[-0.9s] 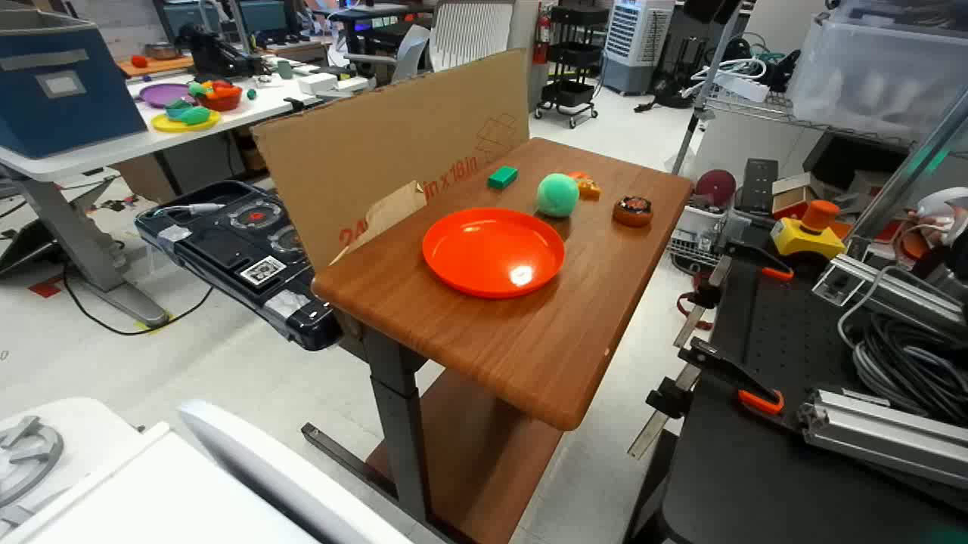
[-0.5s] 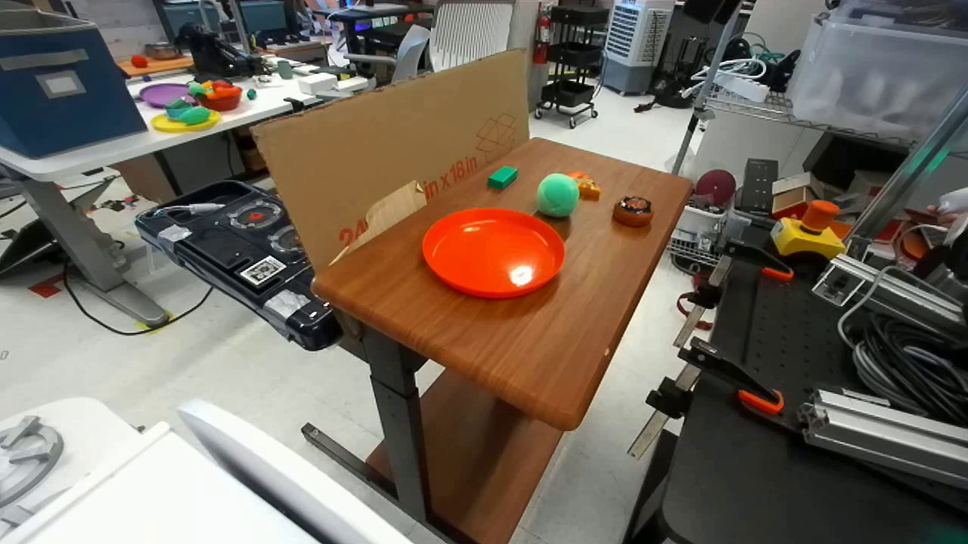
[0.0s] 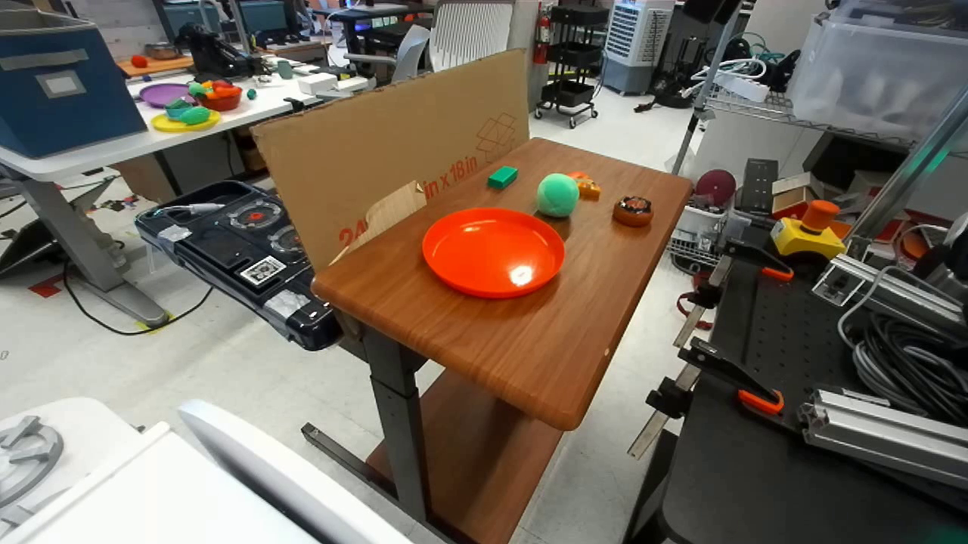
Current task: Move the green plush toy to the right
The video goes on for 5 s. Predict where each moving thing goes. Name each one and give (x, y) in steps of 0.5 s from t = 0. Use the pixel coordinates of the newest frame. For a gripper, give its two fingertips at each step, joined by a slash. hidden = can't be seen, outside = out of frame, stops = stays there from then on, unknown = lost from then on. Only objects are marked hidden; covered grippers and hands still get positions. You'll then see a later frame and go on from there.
green plush ball: (558, 195) (558, 195) (558, 195) (558, 195) (558, 193) (556, 178) (554, 164) (560, 137) (569, 106) (561, 130) (559, 141)
robot gripper: outside outside outside outside (549, 168)/(585, 145) (546, 166)/(575, 147) (544, 165)/(564, 149) (551, 141)/(568, 128) (561, 110)/(577, 99) (553, 132)/(570, 122) (548, 145)/(573, 130)

